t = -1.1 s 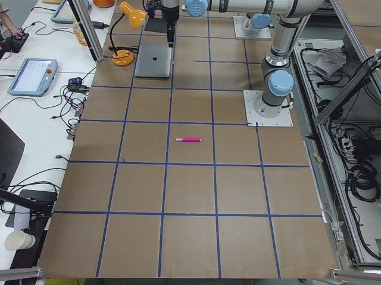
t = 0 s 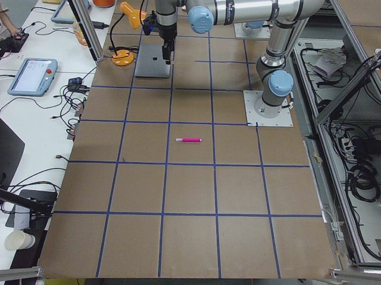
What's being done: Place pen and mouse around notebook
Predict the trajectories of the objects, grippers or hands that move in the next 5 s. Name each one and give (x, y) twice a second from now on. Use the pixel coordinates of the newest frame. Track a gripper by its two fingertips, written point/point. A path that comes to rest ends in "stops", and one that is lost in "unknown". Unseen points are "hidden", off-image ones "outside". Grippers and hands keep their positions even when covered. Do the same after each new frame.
pink pen: (189, 140) (189, 140) (189, 140) (189, 140) (189, 140) (188, 136) (188, 133) (188, 132) (189, 132) (187, 130) (186, 118)
robot's left gripper: (169, 64)/(172, 51) (175, 102)/(176, 88) (179, 132)/(180, 118) (185, 143)/(185, 130) (185, 143)/(185, 136) (185, 140)/(185, 138) (184, 134)/(184, 133) (184, 133)/(184, 132) (184, 135)/(184, 131) (184, 135)/(184, 132) (181, 122)/(181, 119)
robot's right gripper: outside outside outside (190, 3)/outside (188, 6)/outside (187, 9)/(188, 2) (188, 11)/(189, 4) stops

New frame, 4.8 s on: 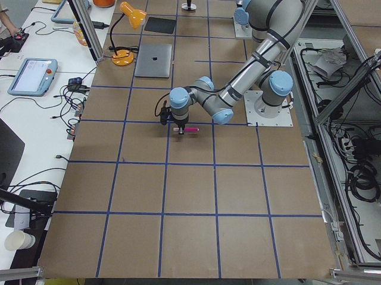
pink pen: (186, 129) (185, 99) (186, 77) (189, 61) (189, 57) stops
white computer mouse: (189, 7) (187, 3) (176, 4) (161, 8) (157, 12) (157, 17) (157, 22) stops
robot's left gripper: (182, 131)/(182, 128) (182, 103)/(181, 100) (184, 73)/(182, 72) (192, 60)/(190, 59) (191, 57)/(186, 57) (192, 60)/(180, 58) (192, 60)/(181, 54) (187, 57)/(184, 47) (186, 45)/(185, 34) (180, 37)/(181, 26) (173, 41)/(174, 29)
robot's right gripper: (190, 10)/(190, 6) (188, 7)/(188, 3) (178, 8)/(178, 3) (161, 12)/(163, 7) (154, 20)/(156, 15) (156, 25)/(158, 20) (158, 26)/(160, 21) (158, 25)/(160, 18) (163, 12)/(165, 5) outside outside

